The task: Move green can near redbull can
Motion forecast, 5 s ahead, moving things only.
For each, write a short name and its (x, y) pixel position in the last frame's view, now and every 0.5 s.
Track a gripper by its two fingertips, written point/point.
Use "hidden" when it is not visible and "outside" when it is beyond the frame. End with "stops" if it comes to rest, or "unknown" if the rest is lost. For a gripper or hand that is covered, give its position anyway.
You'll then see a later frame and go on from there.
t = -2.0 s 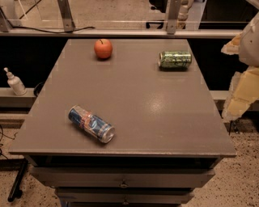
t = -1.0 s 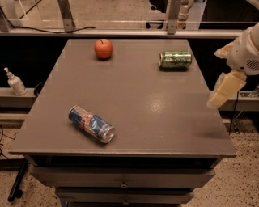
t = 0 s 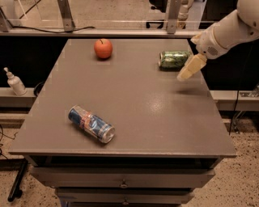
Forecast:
green can: (175, 59) (175, 59) (175, 59) (175, 59) (174, 60) (172, 60) (171, 62) (174, 74) (170, 80) (164, 81) (155, 98)
robot gripper with yellow fingers: (180, 79)/(191, 40) (172, 76)/(185, 41) (168, 74)/(179, 44) (167, 73)/(176, 46) (166, 72)/(173, 50) (166, 70)/(170, 54) (166, 72)/(168, 57) (169, 85)/(170, 69) (167, 92)/(166, 73) (163, 94)/(159, 74) (156, 111)/(148, 89)

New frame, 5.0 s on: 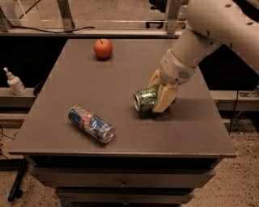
green can: (155, 98) (150, 109) (150, 111) (148, 114) (145, 116) (140, 118) (138, 119) (139, 118) (140, 118) (138, 117) (137, 116)
robot gripper with yellow fingers: (156, 111)/(148, 89) (154, 123)/(143, 100) (154, 125)/(142, 102) (152, 127)/(141, 104) (149, 130)/(137, 106) (145, 132)/(133, 108) (143, 134)/(131, 109) (143, 133)/(132, 109) (144, 132)/(133, 108) (144, 135)/(131, 106) (148, 142)/(130, 99)

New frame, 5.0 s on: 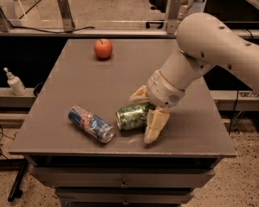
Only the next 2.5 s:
robot gripper with yellow fingers: (148, 142)/(130, 99) (152, 141)/(132, 95) (156, 141)/(134, 90) (162, 137)/(138, 82) (173, 123)/(149, 65) (204, 105)/(176, 46)

